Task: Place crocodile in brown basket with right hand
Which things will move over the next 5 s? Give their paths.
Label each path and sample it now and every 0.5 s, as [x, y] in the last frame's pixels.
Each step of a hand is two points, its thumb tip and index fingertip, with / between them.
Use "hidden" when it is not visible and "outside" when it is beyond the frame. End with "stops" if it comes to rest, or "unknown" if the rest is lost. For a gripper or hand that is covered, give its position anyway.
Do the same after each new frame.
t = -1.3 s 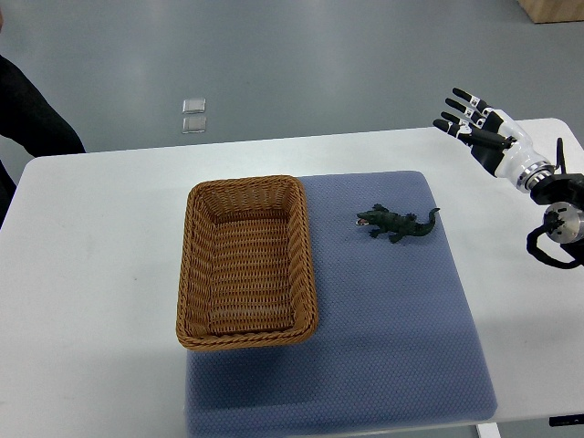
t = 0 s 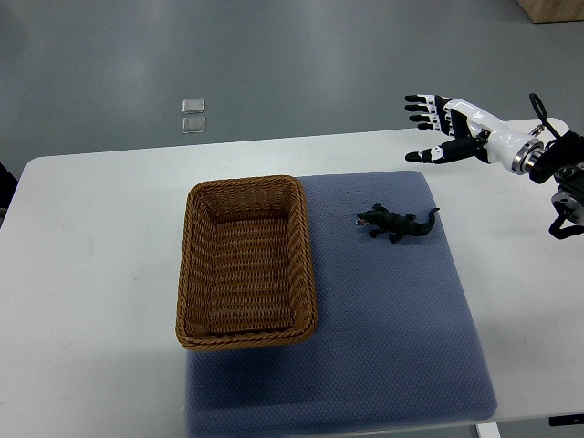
dark green toy crocodile: [397, 224] [397, 224] [397, 224] [397, 224] [397, 224] [397, 223] [396, 223] [395, 222] [395, 219] [373, 191] [345, 158]
white and black robot hand: [406, 158]/[406, 98] [397, 184]/[377, 124] [406, 206]/[366, 152] [420, 222]/[370, 178] [426, 231]/[378, 194] [428, 236]/[383, 203] [425, 235]/[381, 203] [421, 235]/[379, 204] [417, 230]/[380, 202] [397, 200]/[357, 174] [372, 166]/[328, 139]

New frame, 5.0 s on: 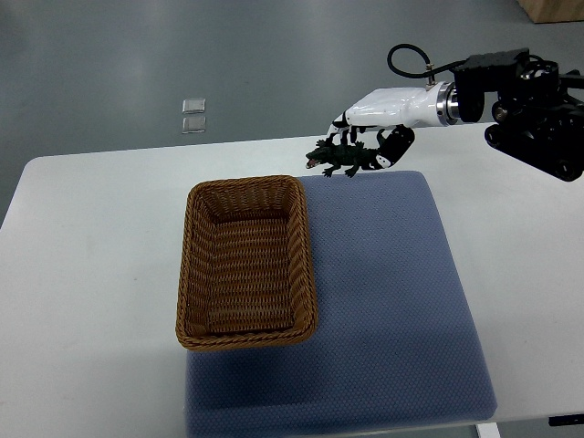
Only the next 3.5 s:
dark green toy crocodile: [345, 158] [272, 199] [245, 229] [241, 250] [264, 269] [269, 273] stops
white and black robot hand: [372, 166]/[328, 139] [304, 202]/[251, 182] [277, 232]/[223, 213] [272, 251]/[218, 234] [278, 249]/[217, 226] [327, 177]/[293, 129] [392, 136]/[398, 84] [418, 133]/[436, 92]

